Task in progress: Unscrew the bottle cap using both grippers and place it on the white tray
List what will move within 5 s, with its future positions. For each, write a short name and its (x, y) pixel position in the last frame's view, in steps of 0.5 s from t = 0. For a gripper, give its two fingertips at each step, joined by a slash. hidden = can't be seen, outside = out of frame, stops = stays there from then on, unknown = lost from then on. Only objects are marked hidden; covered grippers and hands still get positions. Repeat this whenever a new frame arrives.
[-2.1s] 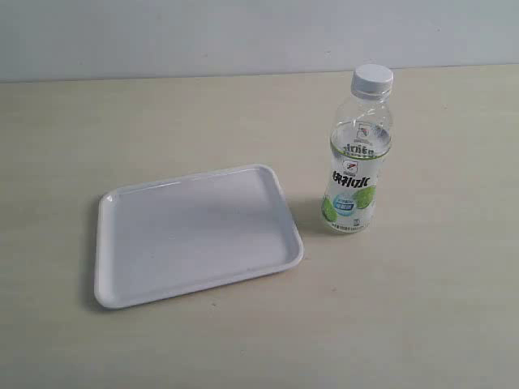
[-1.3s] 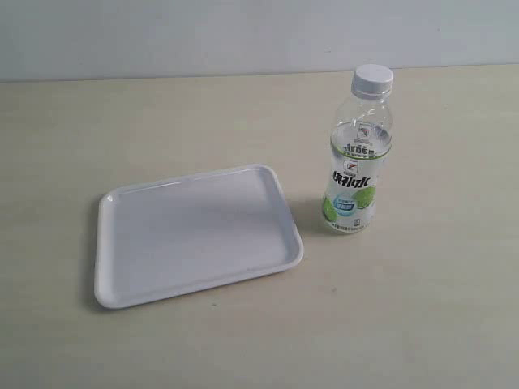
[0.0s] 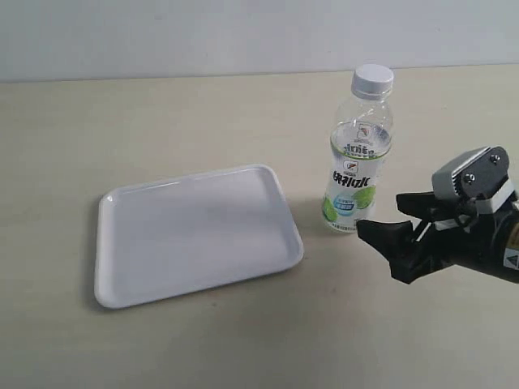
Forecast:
clear plastic bottle with green and white label: (358, 154) (358, 154) (358, 154) (358, 154) (358, 154) (358, 152) (358, 151) (358, 151) (359, 149) (362, 144) (363, 141)
white bottle cap: (373, 79) (373, 79) (373, 79) (373, 79) (373, 78) (373, 77) (372, 75) (372, 75) (374, 73) (378, 69) (380, 65)
robot's right gripper: (357, 227)/(394, 201) (347, 203)/(384, 175) (345, 202)/(383, 169) (345, 197)/(384, 166) (341, 209)/(377, 175) (332, 203)/(366, 168) (323, 213)/(352, 177) (320, 208)/(351, 173) (320, 202)/(351, 169) (322, 197)/(350, 170) (323, 195)/(352, 168)

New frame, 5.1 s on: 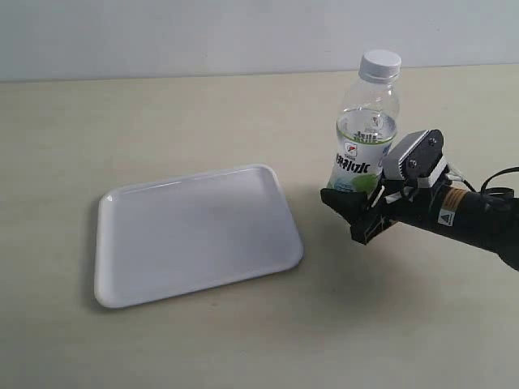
clear plastic bottle with green and white label: (363, 140) (361, 135) (360, 136) (359, 137) (358, 138) (357, 139) (354, 143) stops
white bottle cap: (380, 64) (376, 59) (375, 61) (374, 63) (373, 64) (369, 67) (359, 78) (350, 87) (349, 90) stops
robot's left gripper: outside outside outside outside outside outside outside (311, 45)/(311, 46) (325, 44)/(356, 82) (328, 54)/(363, 85) (338, 78)/(367, 116)
robot's right gripper: (322, 193)/(350, 165) (321, 189)/(349, 158) (320, 190)/(347, 159) (319, 192)/(346, 160) (319, 193)/(345, 160) (322, 189)/(349, 157) (321, 198)/(346, 161) (324, 204)/(347, 165) stops

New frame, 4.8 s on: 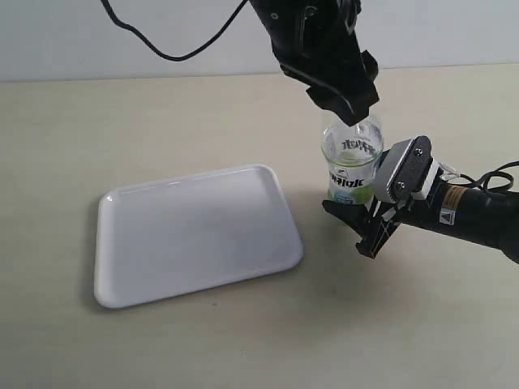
robot's left gripper: (333, 81)/(363, 118) (328, 71)/(355, 110) (338, 67)/(366, 106) (345, 74)/(372, 112) (347, 71)/(372, 107) (349, 74)/(371, 104) (345, 78)/(375, 100) (340, 60)/(382, 91) (332, 53)/(362, 94) (326, 60)/(352, 103) (330, 58)/(356, 101)

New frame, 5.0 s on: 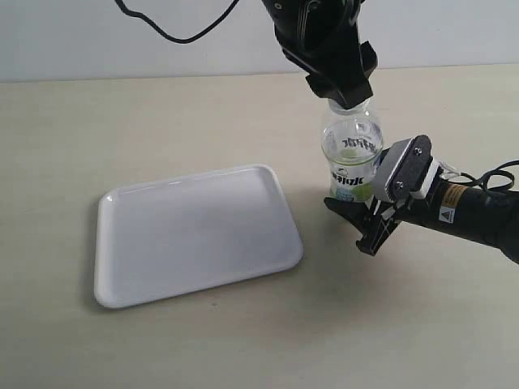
robot's left gripper: (330, 58)/(356, 101) (335, 56)/(362, 99) (340, 64)/(368, 105) (343, 69)/(363, 100) (339, 76)/(372, 97) (337, 80)/(371, 98) (336, 68)/(374, 96) (352, 43)/(350, 94) (359, 54)/(350, 104) (355, 65)/(345, 114) (354, 74)/(344, 121)

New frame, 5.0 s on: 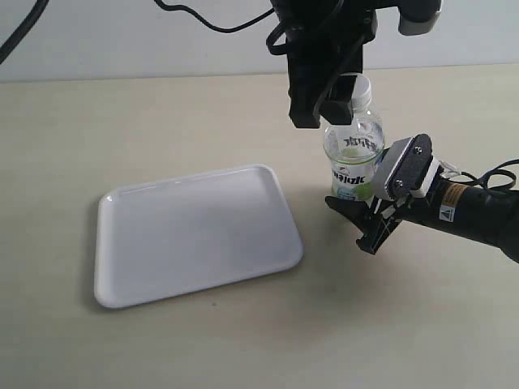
robot's left gripper: (354, 74)/(344, 121) (354, 74)/(344, 121) (353, 73)/(344, 121) (351, 72)/(342, 124) (352, 70)/(343, 122) (352, 70)/(344, 122) (351, 63)/(343, 126) (344, 58)/(338, 121) (356, 61)/(354, 124) (357, 70)/(356, 111) (357, 70)/(358, 107)

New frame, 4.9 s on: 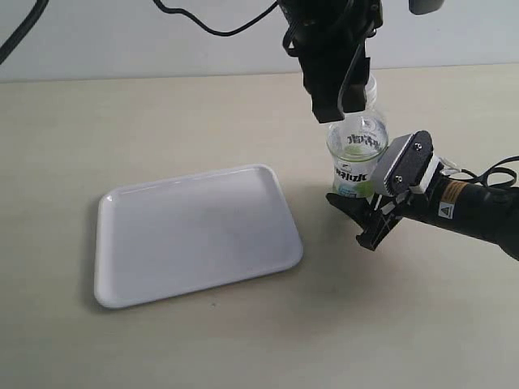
robot's left gripper: (358, 70)/(358, 108) (349, 72)/(368, 103) (344, 77)/(377, 96) (345, 77)/(379, 95) (342, 77)/(391, 101) (340, 72)/(388, 97) (348, 39)/(394, 69) (356, 36)/(375, 85) (367, 31)/(360, 89) (358, 42)/(345, 98) (369, 46)/(356, 102)

